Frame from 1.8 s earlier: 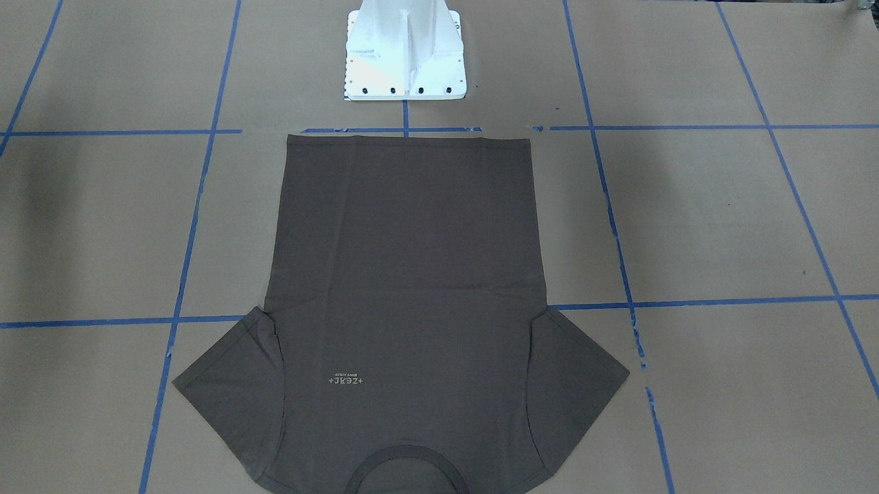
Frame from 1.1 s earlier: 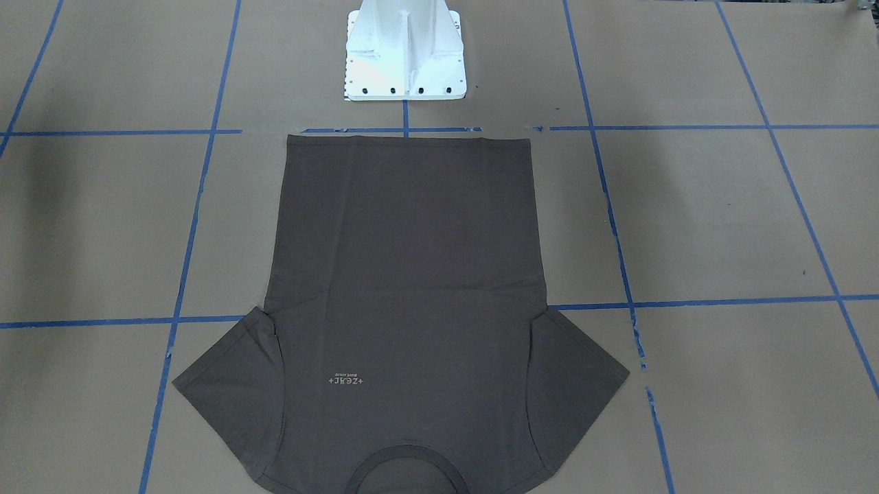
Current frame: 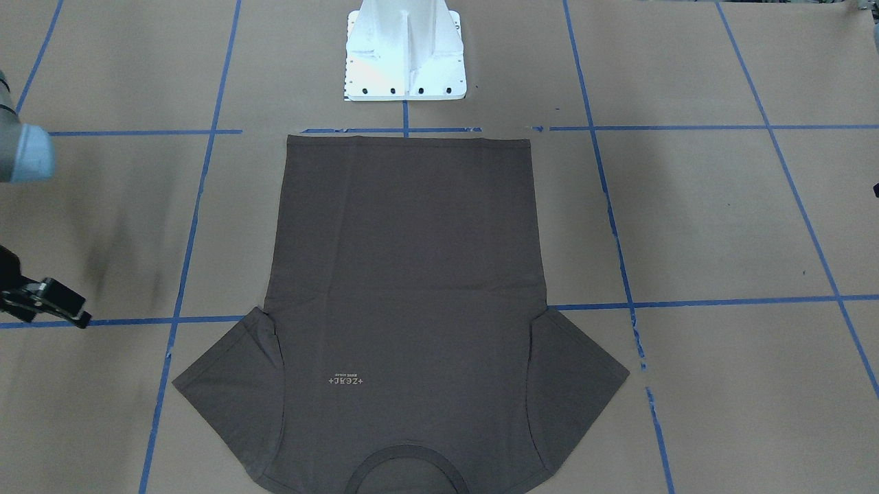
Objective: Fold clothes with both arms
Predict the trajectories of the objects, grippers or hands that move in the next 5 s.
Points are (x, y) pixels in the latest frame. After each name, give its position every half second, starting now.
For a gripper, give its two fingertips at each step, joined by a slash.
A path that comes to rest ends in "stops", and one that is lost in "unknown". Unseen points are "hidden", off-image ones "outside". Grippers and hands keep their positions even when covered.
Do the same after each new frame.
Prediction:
robot's left gripper: outside/(877, 195) outside/(876, 195) outside/(875, 194) outside/(870, 192) outside/(870, 192) outside/(869, 192) outside/(866, 190) outside/(864, 190) outside/(864, 190) outside/(863, 189) outside/(859, 179)
robot's right gripper: (85, 322)/(36, 318) (171, 370)/(130, 362) (193, 393)/(153, 385) (193, 396)/(165, 390) (191, 391)/(166, 386) (194, 386)/(170, 381) (190, 384)/(184, 383) (197, 381)/(196, 381) (219, 379)/(218, 379) (266, 382)/(265, 382) (303, 390)/(302, 390)

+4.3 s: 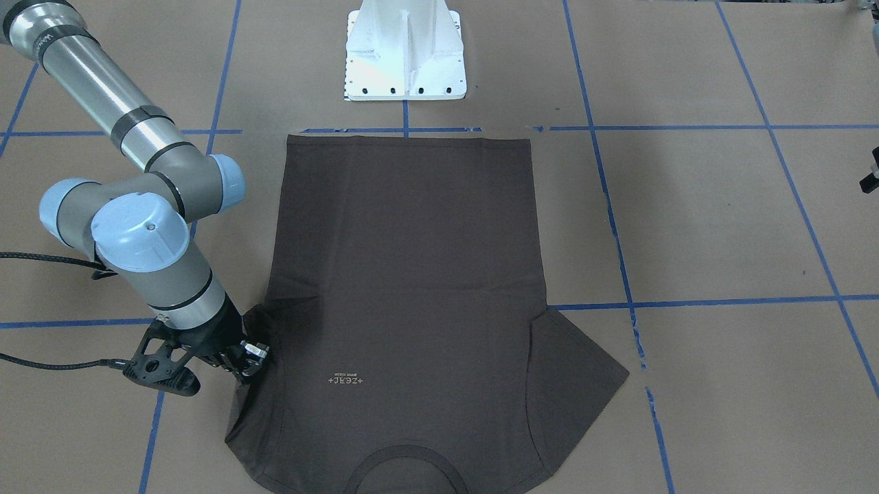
robot's left gripper: outside/(864, 190) outside/(862, 182) outside/(839, 184) (797, 260)/(746, 245) (717, 313)/(669, 308) (684, 339)/(636, 340) (654, 359)/(612, 361) (640, 372)/(606, 373) (637, 375)/(605, 377) (634, 375)/(604, 376) (629, 375)/(603, 376)
robot's right gripper: (248, 379)/(248, 379) (288, 391)/(287, 391) (336, 385)/(312, 381) (348, 353)/(296, 347) (229, 291)/(183, 289) (147, 237)/(106, 237) (137, 226)/(97, 227) stops

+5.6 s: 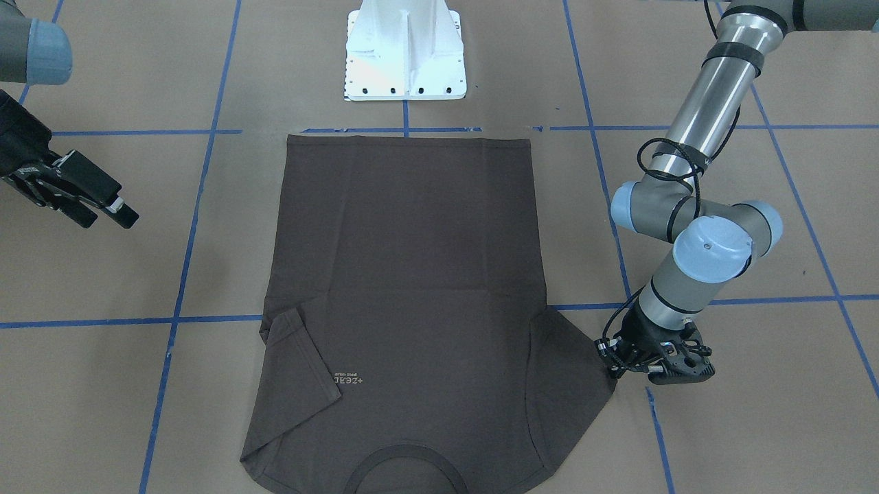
robot's left gripper: (612, 375)/(611, 375) (553, 380)/(553, 380) (477, 359)/(476, 359) (451, 319)/(423, 322) (474, 259)/(442, 258) (487, 247)/(455, 244) (489, 248)/(457, 245) (490, 249)/(458, 246) (490, 250)/(458, 247) (490, 249)/(457, 246) (505, 205)/(473, 204)
robot's right gripper: (133, 224)/(95, 224) (134, 221)/(96, 222) (133, 216)/(94, 217) (178, 205)/(139, 207) (297, 159)/(257, 153) (328, 120)/(296, 108) (319, 138)/(291, 125) (311, 150)/(284, 136) (304, 152)/(287, 144) (297, 149)/(296, 149) (303, 139)/(302, 138)

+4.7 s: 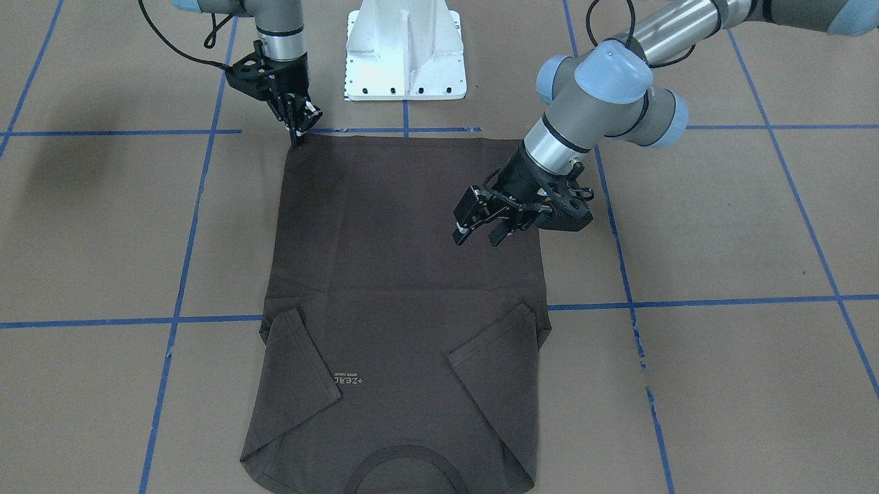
dark brown T-shirt: (402, 321) (402, 319) (402, 318) (402, 318) (402, 318) (402, 318) (402, 318) (398, 303) (392, 286) (387, 273) (387, 298)
robot's left gripper: (490, 242)/(457, 240) (528, 176)/(499, 177) (545, 162)/(516, 166) (535, 152)/(508, 157) (533, 149)/(508, 155) (532, 147)/(508, 153) (527, 146)/(517, 149) (512, 135)/(511, 136) (498, 107)/(497, 107) (491, 95)/(490, 95) (507, 177)/(506, 177)
robot's right gripper: (299, 146)/(298, 145) (304, 134)/(303, 133) (302, 133)/(301, 133) (301, 134)/(301, 133) (301, 134)/(300, 134) (302, 134)/(301, 133) (302, 133)/(301, 133) (300, 134)/(299, 134) (288, 102)/(287, 102) (282, 82)/(281, 82) (298, 161)/(297, 161)

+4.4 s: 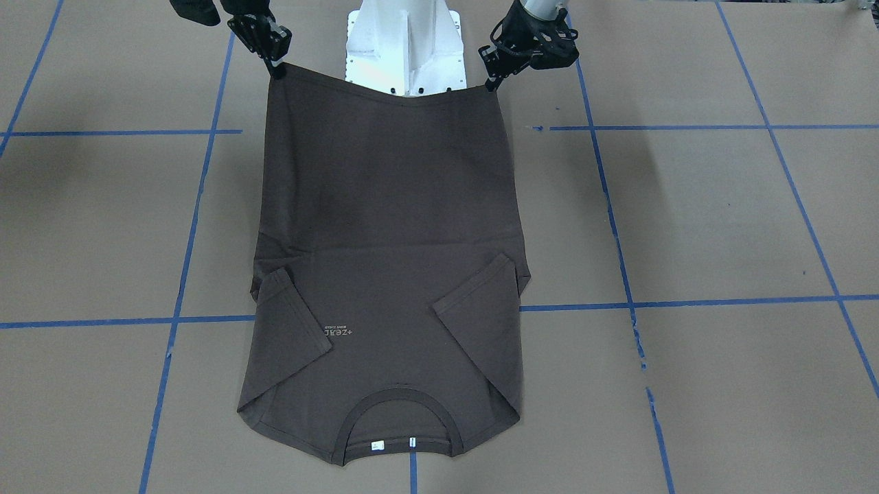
dark brown T-shirt: (387, 270) (387, 295) (386, 320) (386, 340) stops
robot's left gripper: (490, 92)/(489, 93) (505, 165)/(504, 165) (531, 269)/(530, 269) (539, 329)/(538, 329) (548, 363)/(547, 364) (556, 369)/(542, 372) (544, 367)/(526, 369) (530, 353)/(512, 353) stops
robot's right gripper: (281, 80)/(280, 80) (298, 150)/(297, 149) (269, 250)/(268, 250) (239, 355)/(237, 355) (236, 386)/(235, 385) (237, 394)/(233, 392) (246, 392)/(224, 377) (264, 317)/(239, 299) (267, 280)/(244, 261) (267, 267)/(248, 251) (254, 253)/(254, 253)

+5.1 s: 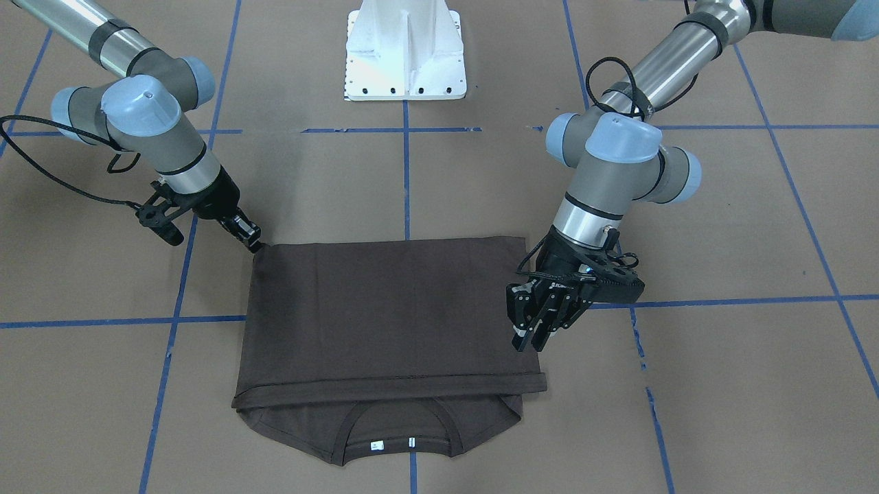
dark brown T-shirt: (387, 346) (384, 338) (378, 327) (344, 267) (334, 240) (335, 231) (337, 221) stops
robot's left gripper: (535, 349)/(517, 349) (536, 350)/(518, 350) (534, 350)/(517, 350) (531, 349)/(514, 349) (503, 321)/(486, 319) (464, 268)/(448, 265) (450, 232)/(432, 229) (475, 213)/(453, 215) (485, 208)/(464, 212) (486, 211)/(466, 215) (485, 222)/(480, 224)
robot's right gripper: (256, 250)/(256, 250) (260, 235)/(260, 235) (251, 218)/(251, 218) (247, 133)/(247, 133) (289, 59)/(289, 59) (288, 48)/(286, 48) (287, 74)/(261, 64) (249, 141)/(220, 128) (238, 173)/(210, 159) (234, 176)/(206, 162) (234, 178)/(206, 164)

